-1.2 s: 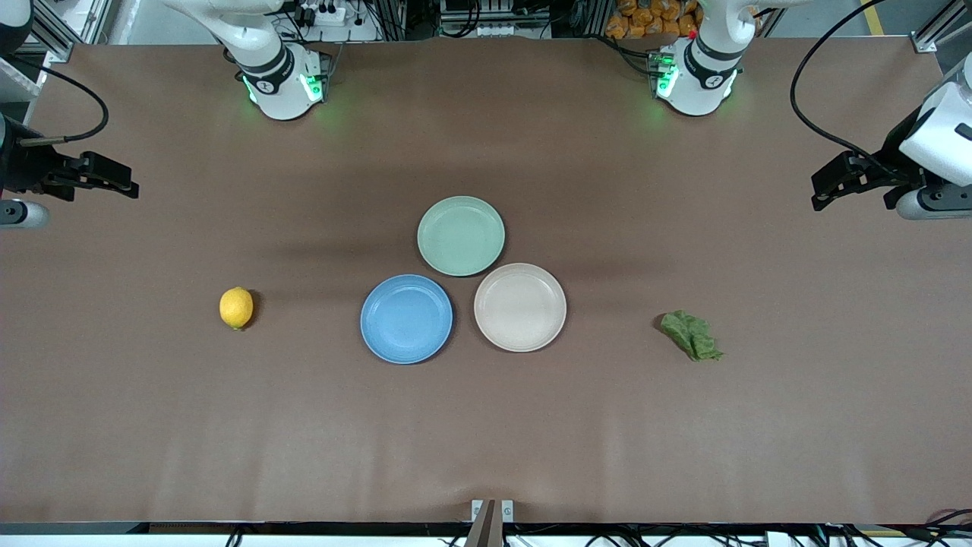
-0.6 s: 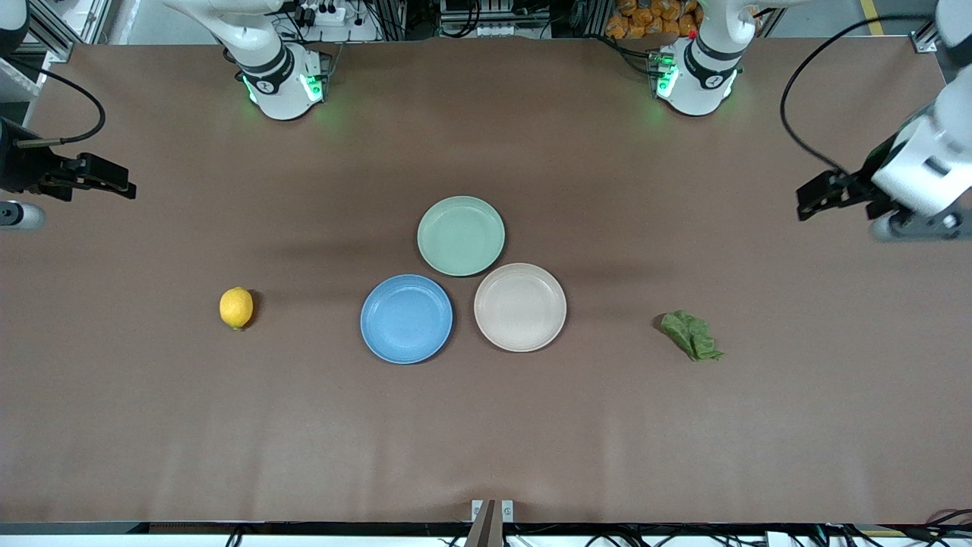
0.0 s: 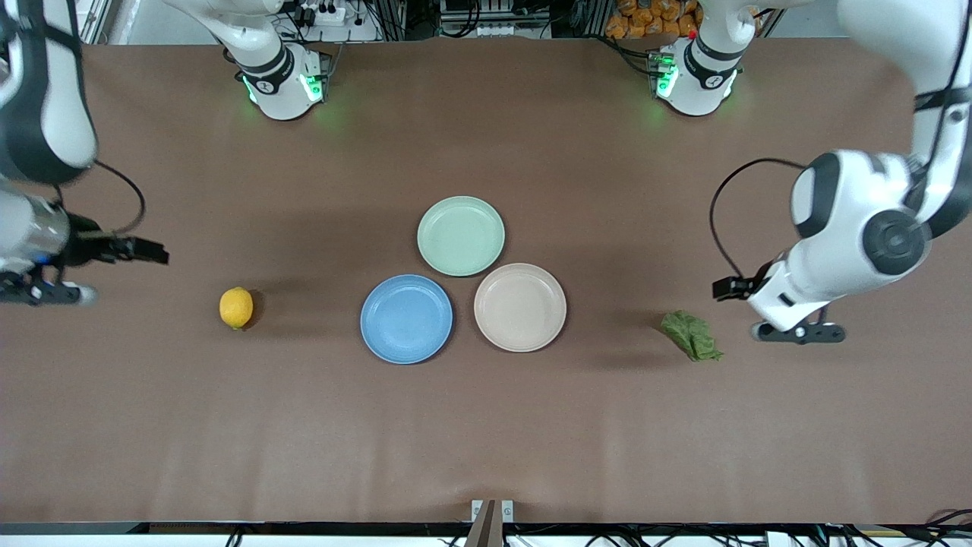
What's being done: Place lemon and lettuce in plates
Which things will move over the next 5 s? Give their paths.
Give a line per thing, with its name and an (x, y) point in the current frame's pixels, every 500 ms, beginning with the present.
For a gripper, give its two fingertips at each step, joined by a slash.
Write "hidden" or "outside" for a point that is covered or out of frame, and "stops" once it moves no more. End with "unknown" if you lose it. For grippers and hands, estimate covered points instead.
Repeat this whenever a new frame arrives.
yellow lemon: (235, 307) (235, 307) (235, 307) (236, 309) (282, 312) (329, 317) (368, 323) (401, 328) stops
green lettuce leaf: (691, 334) (691, 334) (691, 334) (681, 334) (638, 320) hidden hidden hidden (521, 298) stops
robot's left gripper: (720, 298)/(768, 298) (685, 329)/(727, 330) (676, 344)/(706, 345) (675, 347)/(677, 347) (633, 333)/(635, 333) (567, 303)/(569, 302) (538, 296)/(540, 296) (525, 308)/(546, 303) (535, 306)/(581, 296) (623, 273)/(677, 262) (709, 220)/(769, 210)
robot's right gripper: (118, 259)/(167, 260) (183, 301)/(224, 301) (211, 312)/(249, 313) (222, 311)/(248, 311) (257, 318)/(283, 319) (349, 313)/(374, 319) (384, 319)/(407, 326) (381, 319)/(414, 331) (342, 325)/(379, 339) (207, 297)/(250, 305) (70, 222)/(126, 223)

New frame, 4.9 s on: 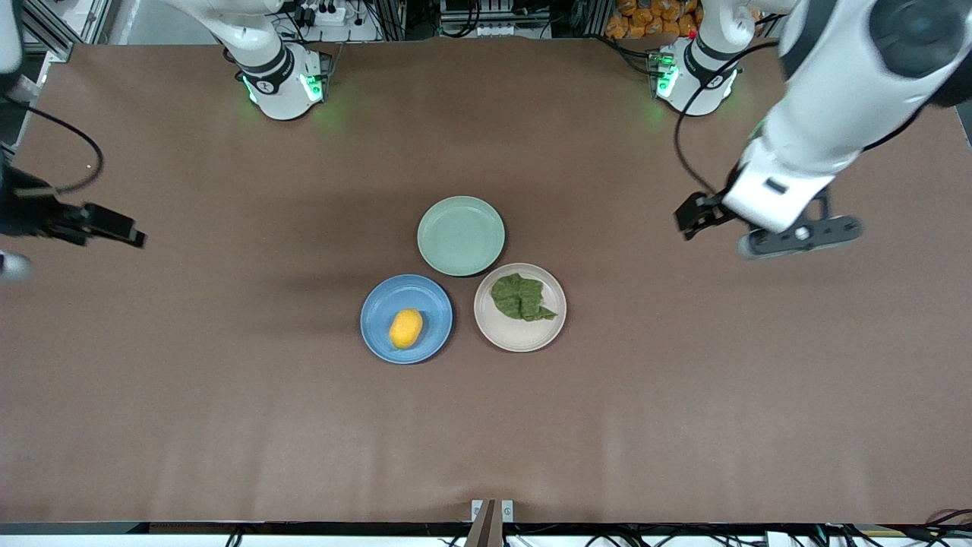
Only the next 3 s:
robot's left gripper: (689, 234)/(747, 224) (755, 196)/(816, 185) (778, 197)/(841, 190) (793, 198)/(857, 193) (804, 199)/(867, 194) (828, 201)/(893, 196) (827, 200)/(892, 196)
robot's right gripper: (89, 239)/(142, 241) (71, 203)/(131, 203) (80, 205)/(141, 204) (80, 211)/(141, 209) (81, 211)/(141, 210) stops

